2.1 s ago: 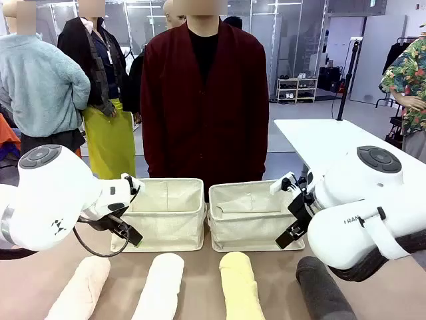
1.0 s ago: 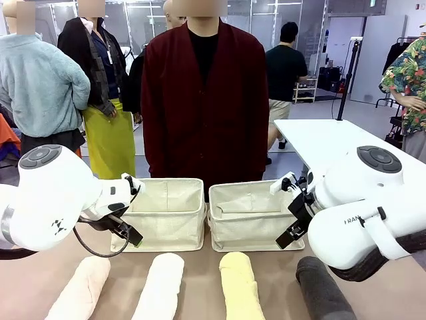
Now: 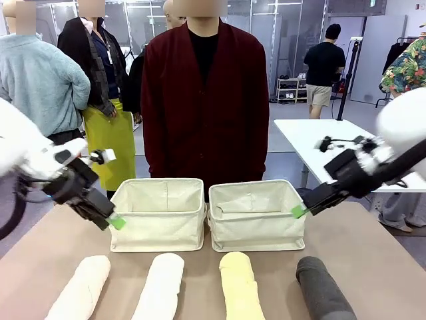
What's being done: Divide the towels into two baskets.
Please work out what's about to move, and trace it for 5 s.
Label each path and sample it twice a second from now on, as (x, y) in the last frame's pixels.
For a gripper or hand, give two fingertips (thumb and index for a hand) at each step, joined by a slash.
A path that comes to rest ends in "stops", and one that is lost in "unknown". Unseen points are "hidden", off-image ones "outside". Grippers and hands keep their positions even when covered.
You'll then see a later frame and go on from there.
hand on the left: outside outside outside outside outside (176, 187)/(170, 196) (173, 157)/(161, 165) (162, 168)/(154, 181) (159, 169)/(150, 183) (152, 168)/(145, 182) (148, 172)/(142, 186)
robot's left gripper: (125, 228)/(110, 227) (59, 208)/(65, 218) outside/(9, 209) outside outside outside outside outside outside outside/(5, 216) (57, 247)/(46, 246)
robot's right gripper: (309, 213)/(292, 215) (360, 203)/(359, 186) outside outside stops

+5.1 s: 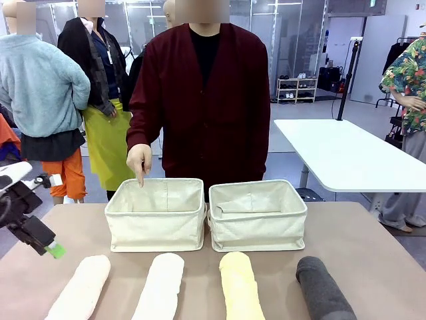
pale pink rolled towel: (79, 293) (79, 293) (80, 293) (81, 293) (83, 294) (85, 295) (82, 295) (72, 285) (57, 270) (57, 261) (72, 244)
robot's left gripper: (60, 254)/(47, 250) (74, 258)/(55, 253) (89, 265)/(66, 261) (95, 276)/(72, 272) (100, 281)/(77, 278) (106, 287)/(89, 284) (104, 284)/(93, 282) (100, 272)/(91, 268) (89, 248)/(82, 241) (87, 250)/(80, 242) (108, 231)/(103, 221)

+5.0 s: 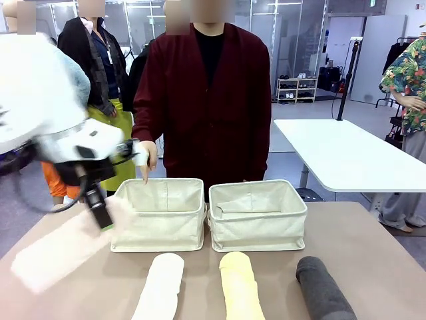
pale pink rolled towel: (72, 244) (134, 177) (143, 161) (146, 163) (149, 183) (160, 206) (166, 214) stops
robot's left gripper: (108, 231)/(103, 221) (160, 179)/(163, 169) (164, 169)/(169, 162) (165, 172)/(171, 164) (166, 189)/(172, 181) (166, 196)/(176, 183) (167, 196)/(178, 180) (167, 197)/(178, 181) (166, 193)/(177, 177) (129, 177)/(137, 163) (70, 195)/(79, 189)

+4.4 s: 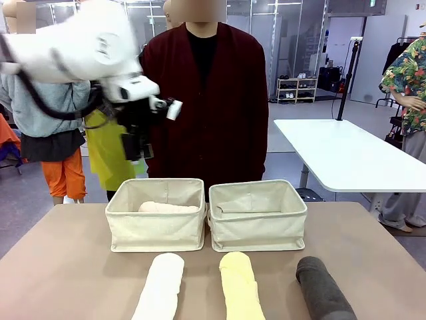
hand on the right: outside outside outside outside (242, 182)/(246, 189) (249, 165)/(252, 178) (255, 165)/(263, 183) (254, 165)/(262, 183) (250, 165)/(258, 184) (246, 166)/(256, 186) (244, 167)/(255, 187)
robot's left gripper: (141, 173)/(150, 158) (84, 196)/(91, 188) outside/(2, 220) outside stops
robot's right gripper: outside outside outside outside outside outside outside (395, 229)/(376, 206) (358, 262)/(331, 244) (346, 276)/(317, 260) (337, 287)/(306, 274)

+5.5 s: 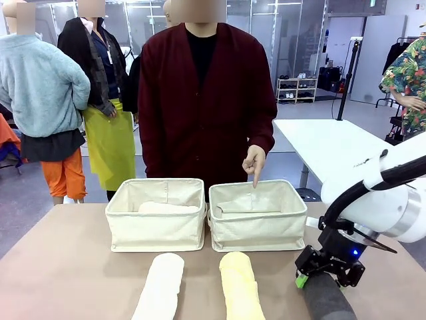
dark gray rolled towel: (325, 294) (325, 295) (329, 297) (331, 295) (327, 281) (323, 267) (310, 246) (281, 215) (253, 185) (253, 188) (252, 203)
hand on the right: (244, 167)/(254, 187) (245, 167)/(256, 188) (246, 167)/(256, 188) (246, 167)/(256, 187) (247, 166)/(257, 188) (247, 166)/(257, 188) (247, 166)/(257, 188) (248, 167)/(257, 187) (250, 167)/(257, 187) (250, 167)/(254, 179) (251, 166)/(252, 175)
robot's right gripper: (329, 299)/(297, 289) (321, 297)/(305, 293) (322, 293)/(307, 293) (313, 299)/(307, 311) (313, 306)/outside (313, 304)/(315, 319) (288, 230)/(290, 242) (256, 194)/(259, 203) (242, 189)/(244, 196) (242, 185)/(245, 196) (242, 183)/(246, 198)

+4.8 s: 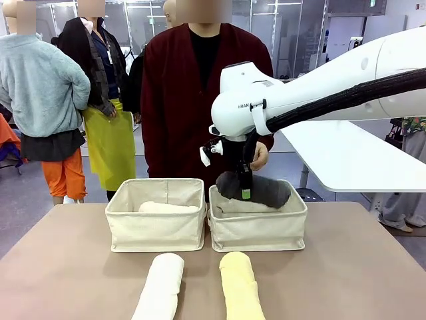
dark gray rolled towel: (254, 190) (249, 221) stops
hand on the right: (251, 166)/(252, 175) outside outside outside outside outside outside outside (242, 181)/(245, 187) (251, 169)/(260, 183) (254, 169)/(263, 186)
robot's right gripper: (242, 185)/(246, 198) (241, 183)/(245, 199) (241, 184)/(245, 199) (241, 183)/(245, 199) (252, 181)/(257, 197) (302, 188)/(304, 202) (368, 193)/(368, 194) outside outside outside outside

